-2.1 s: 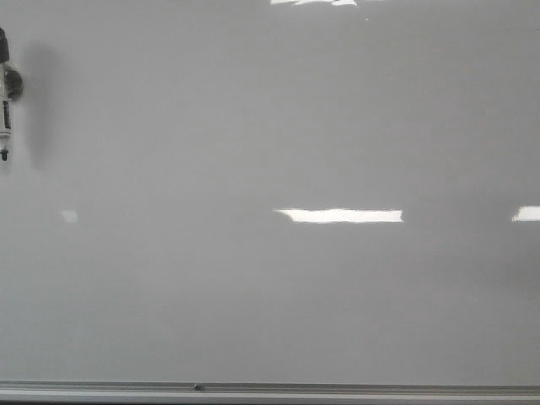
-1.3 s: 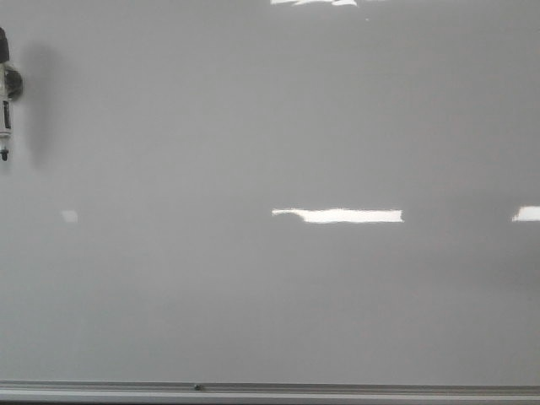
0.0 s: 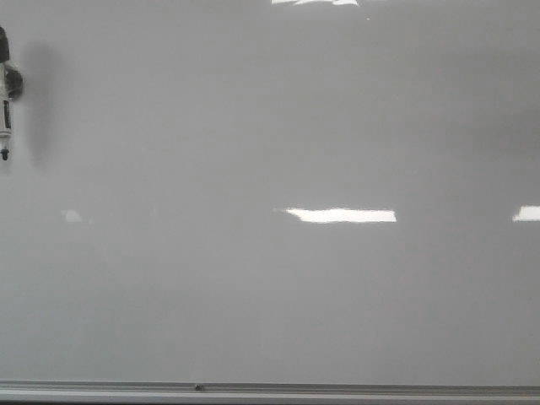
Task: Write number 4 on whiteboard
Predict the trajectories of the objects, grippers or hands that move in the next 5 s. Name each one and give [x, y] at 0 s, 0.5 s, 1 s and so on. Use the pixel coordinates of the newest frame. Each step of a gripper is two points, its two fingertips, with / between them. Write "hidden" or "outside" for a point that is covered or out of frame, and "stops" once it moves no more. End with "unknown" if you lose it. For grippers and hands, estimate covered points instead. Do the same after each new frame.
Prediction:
black whiteboard marker with taped magnet: [5, 90] [5, 90] [5, 90] [5, 90] [5, 90] [4, 86] [0, 57] [51, 58] [140, 71] [209, 80] [209, 80]
robot's left gripper: outside outside outside outside outside/[27, 123] [4, 121]/[19, 120] outside [36, 88]/[40, 90] [152, 109]/[151, 117] [165, 114]/[163, 123] [165, 114]/[163, 123]
robot's right gripper: outside outside outside outside outside outside outside outside [411, 30]/[405, 21] outside [291, 19]/[295, 12]

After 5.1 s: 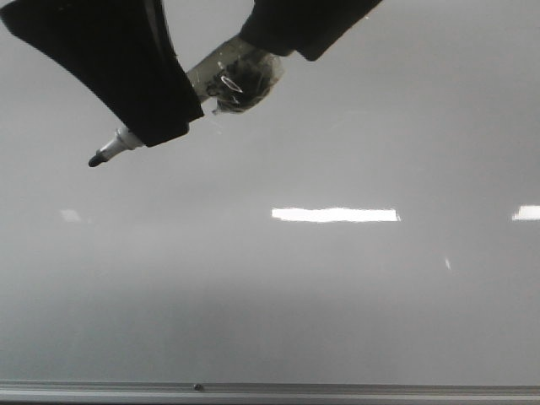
black whiteboard marker with taped magnet: [209, 80] [209, 82] [286, 63] [517, 6] [509, 4] [483, 6] [469, 14] [465, 24] [462, 35] [462, 97] [470, 128]
robot's left gripper: [165, 114]/[163, 123] [165, 114]/[163, 123] [139, 44]/[140, 72] outside outside outside outside outside outside outside outside
robot's right gripper: [288, 23]/[292, 15] [285, 40]/[287, 35] [332, 27]/[335, 25] outside outside outside [476, 42]/[497, 44] [495, 99]/[516, 99] [502, 57]/[523, 57] [481, 131]/[501, 130] [520, 105]/[538, 104]

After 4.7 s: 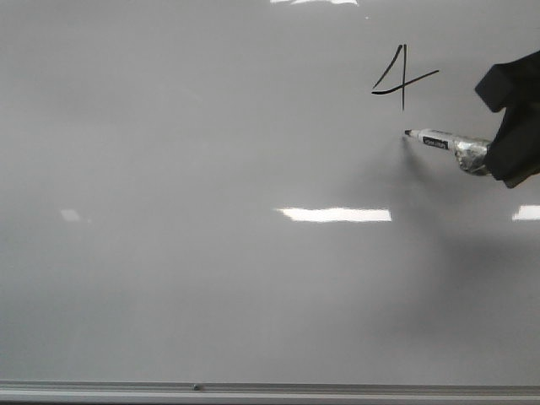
black whiteboard marker with taped magnet: [463, 148] [476, 109] [419, 138] [418, 140] [418, 140] hidden hidden [2, 12] [11, 41] [21, 70] [23, 74]
robot's left gripper: outside outside [299, 97]/[304, 145] [337, 134]/[345, 161] [338, 143]/[341, 154] outside outside outside [3, 98]/[14, 96] [15, 110]/[37, 108] outside
robot's right gripper: [496, 165]/[516, 164] outside [522, 158]/[514, 141] [522, 158]/[513, 140] [528, 162]/[512, 128] outside outside outside outside outside outside

